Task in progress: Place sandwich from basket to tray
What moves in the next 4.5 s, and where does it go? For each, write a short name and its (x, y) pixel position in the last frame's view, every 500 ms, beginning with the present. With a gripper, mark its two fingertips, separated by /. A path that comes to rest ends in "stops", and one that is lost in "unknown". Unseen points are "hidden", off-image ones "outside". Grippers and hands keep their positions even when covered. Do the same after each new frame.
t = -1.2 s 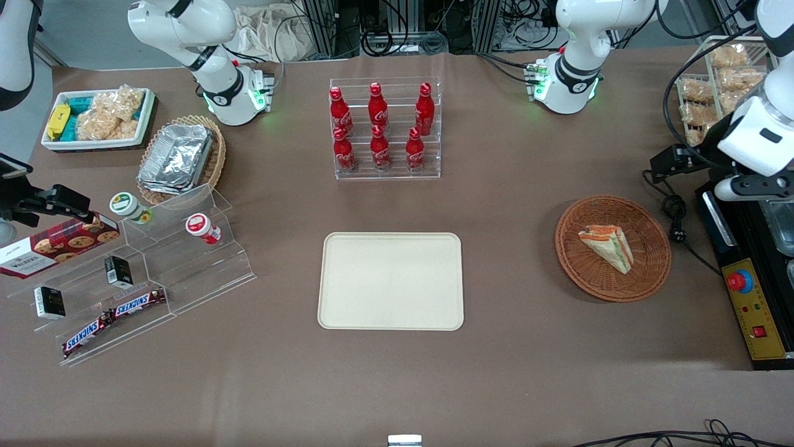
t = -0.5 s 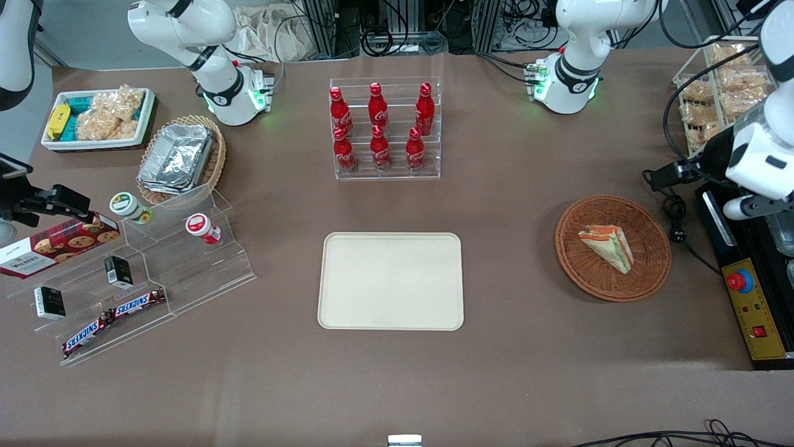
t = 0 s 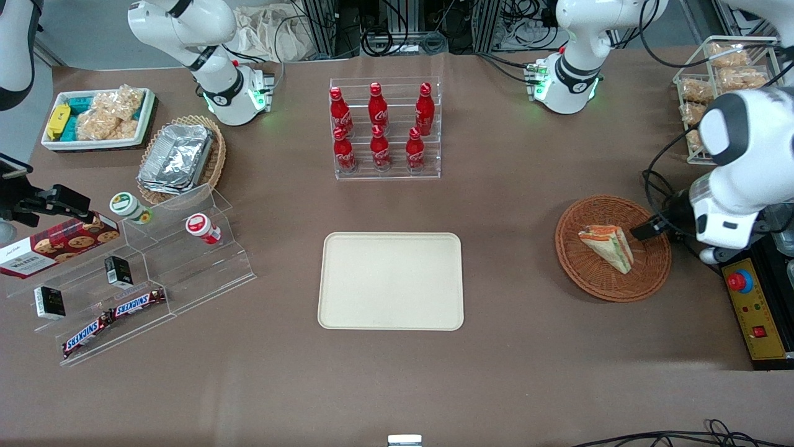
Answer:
wrapped triangular sandwich: (608, 246) (608, 246) (611, 245) (592, 240) (520, 238) (462, 265) (450, 280) stops
gripper: (638, 239)/(668, 219) (611, 263)/(631, 239) (604, 258)/(615, 245) (614, 239)/(620, 234) (502, 234)/(509, 232) (452, 258)/(459, 258) (435, 274)/(457, 274) (441, 284)/(475, 279) (525, 256)/(566, 247) (618, 197)/(664, 188)

